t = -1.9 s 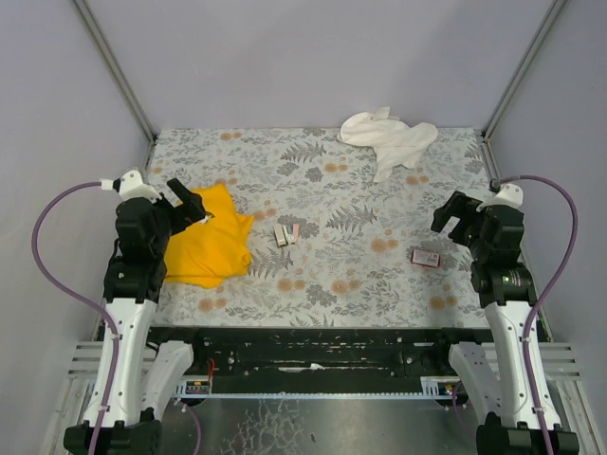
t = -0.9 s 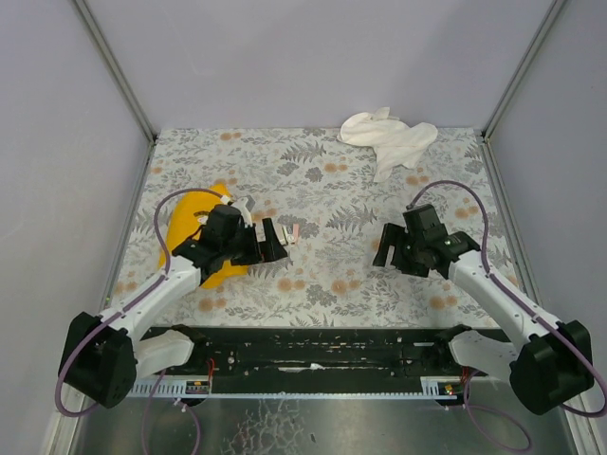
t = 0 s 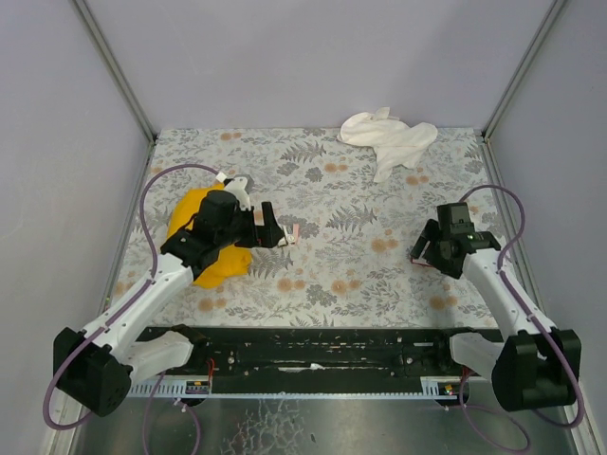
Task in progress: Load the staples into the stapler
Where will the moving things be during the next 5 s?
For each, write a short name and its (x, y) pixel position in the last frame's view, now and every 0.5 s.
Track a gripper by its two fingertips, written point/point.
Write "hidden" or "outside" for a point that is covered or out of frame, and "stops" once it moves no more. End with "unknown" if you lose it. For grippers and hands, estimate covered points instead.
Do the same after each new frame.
red and white staple box: (426, 258) (426, 258) (426, 258) (414, 260) (397, 263) (383, 266) (383, 266) (383, 266) (383, 266) hidden hidden
robot's left gripper: (253, 230)/(283, 233) (250, 230)/(280, 232) (249, 230)/(280, 232) (251, 232)/(282, 233) (266, 238)/(295, 243) (306, 223)/(331, 228) (353, 250)/(374, 264) (369, 252)/(388, 272) (372, 260)/(387, 281) (375, 267)/(385, 283) (378, 267)/(384, 276)
robot's right gripper: (417, 257)/(442, 270) (421, 257)/(445, 269) (421, 252)/(440, 259) (411, 253)/(427, 258) (384, 259)/(398, 262) (402, 240)/(425, 247) (410, 247)/(435, 259) (415, 245)/(441, 257) (412, 250)/(438, 262) stops

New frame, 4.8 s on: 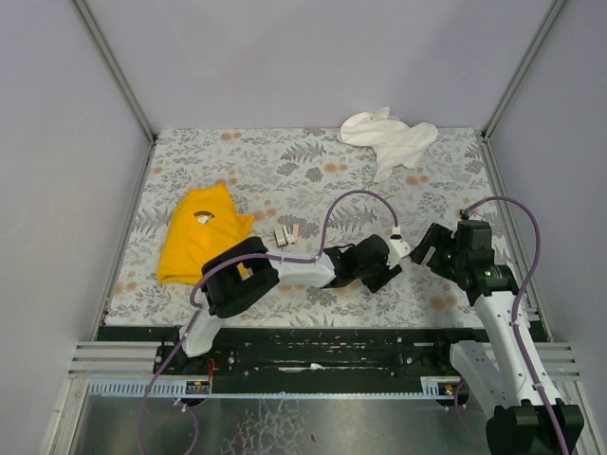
red and white staple box: hidden hidden (369, 274) (356, 268) (358, 257) (358, 255) (358, 254) (362, 256) (367, 257) (365, 258) (360, 264)
robot's left gripper: (376, 266)/(384, 278) (377, 268)/(384, 276) (356, 280)/(364, 283) (350, 273)/(359, 272) (355, 259)/(362, 256) (357, 255)/(363, 251) (356, 254)/(363, 248) (321, 241)/(336, 233) (240, 205)/(268, 201) (223, 214)/(253, 213) (231, 224)/(261, 222)
robot's right gripper: (412, 254)/(437, 266) (410, 254)/(435, 266) (391, 251)/(411, 263) (376, 251)/(390, 264) (359, 242)/(367, 256) (353, 237)/(356, 249) (353, 235)/(354, 242) (356, 237)/(360, 242) (360, 252)/(369, 254) (357, 257)/(368, 254) (347, 265)/(366, 259)

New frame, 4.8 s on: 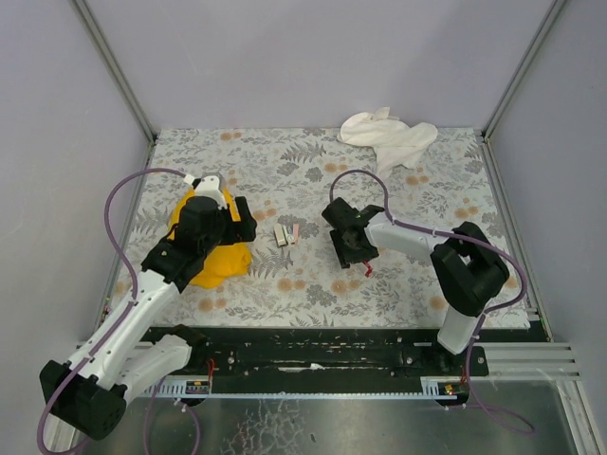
red and white staple box: (360, 264) (360, 264) (360, 264) (360, 264) (351, 274) (351, 274) (349, 272) (349, 272) (348, 271) (342, 265) (337, 259)
robot's left gripper: (224, 223)/(255, 221) (240, 229)/(268, 227) (231, 232)/(260, 231) (225, 232)/(255, 231) (223, 231)/(254, 230) (231, 235)/(260, 234) (254, 240)/(280, 241) (252, 232)/(280, 232) (252, 232)/(279, 231) (251, 231)/(279, 231) (262, 236)/(288, 238)
robot's right gripper: (349, 265)/(366, 260) (341, 264)/(359, 259) (353, 254)/(372, 251) (354, 261)/(367, 258) (342, 266)/(352, 263) (339, 270)/(357, 266) (364, 285)/(376, 289) (361, 281)/(369, 285) (360, 279)/(365, 282) (356, 272)/(359, 274) (346, 251)/(350, 253)

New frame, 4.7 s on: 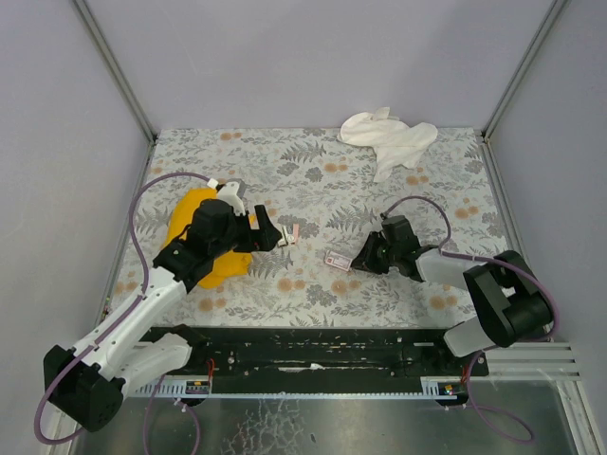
red and white staple box: (339, 261) (335, 258) (332, 255) hidden hidden hidden hidden (340, 300) stops
robot's left gripper: (254, 233)/(281, 233) (274, 236)/(299, 239) (315, 227)/(338, 235) (324, 243)/(344, 256) (324, 254)/(341, 269) (327, 264)/(336, 273) (324, 294)/(333, 304) (328, 300)/(336, 310) stops
robot's right gripper: (352, 264)/(356, 266) (348, 246)/(355, 248) (369, 248)/(381, 252) (374, 255)/(387, 260) (374, 256)/(388, 260) (374, 264)/(388, 269) (365, 283)/(376, 288) (354, 291)/(360, 294) (353, 289)/(357, 292) (352, 292)/(356, 294) (353, 294)/(354, 295)

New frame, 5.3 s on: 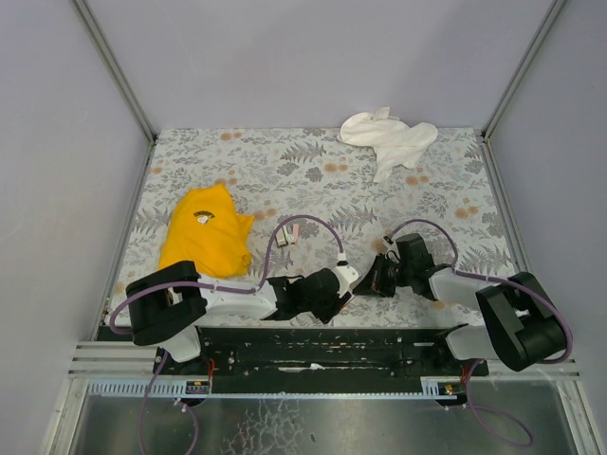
cardboard staple tray: hidden (350, 293) (357, 286) (365, 283) stops
small beige stapler: (281, 235) (281, 235) (281, 235) (281, 235) hidden (281, 235) (281, 235) (279, 235) (286, 238) (312, 258) (323, 284)
robot's left gripper: (331, 302)/(339, 311) (331, 302)/(338, 311) (331, 302)/(338, 310) (324, 297)/(338, 313) (282, 238)/(314, 241) (263, 231)/(284, 227) (267, 230)/(282, 227) (272, 230)/(278, 229) (270, 219)/(276, 218) (316, 260)/(321, 265) (322, 276)/(326, 281)
robot's right gripper: (354, 291)/(354, 291) (362, 288)/(362, 288) (373, 280)/(373, 280) (380, 281)/(380, 281) (380, 256)/(400, 263) (384, 259)/(407, 266) (385, 261)/(408, 268) (385, 261)/(408, 268) (382, 262)/(405, 268) (359, 259)/(372, 267) (344, 275)/(351, 281)

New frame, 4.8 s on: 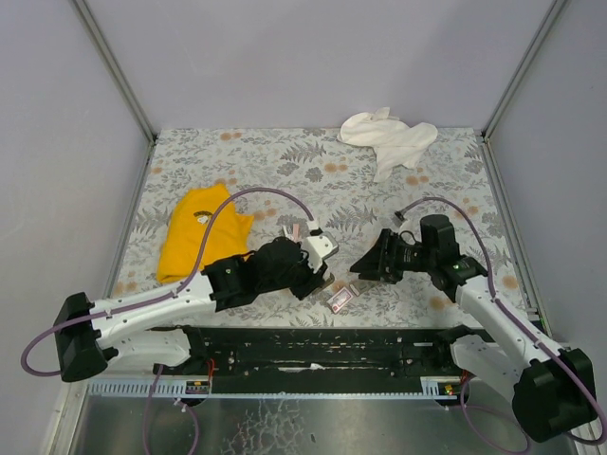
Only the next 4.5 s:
small beige stapler: (322, 284) (324, 284) (324, 283) (324, 283) (324, 283) hidden hidden (331, 260) stops
robot's left gripper: (322, 275)/(325, 281) (325, 278)/(329, 283) (325, 278)/(328, 284) (324, 278)/(328, 284) (323, 278)/(327, 283) (309, 258)/(336, 283) (301, 248)/(334, 247) (306, 250)/(338, 246) (302, 255)/(333, 251) (279, 262)/(309, 256)
robot's right gripper: (351, 269)/(358, 275) (336, 275)/(341, 279) (335, 278)/(338, 281) (333, 280)/(335, 282) (331, 279)/(331, 279) (333, 268)/(333, 268) (338, 257)/(338, 257) (340, 257)/(340, 257) (342, 259)/(342, 259) (345, 260)/(345, 260)

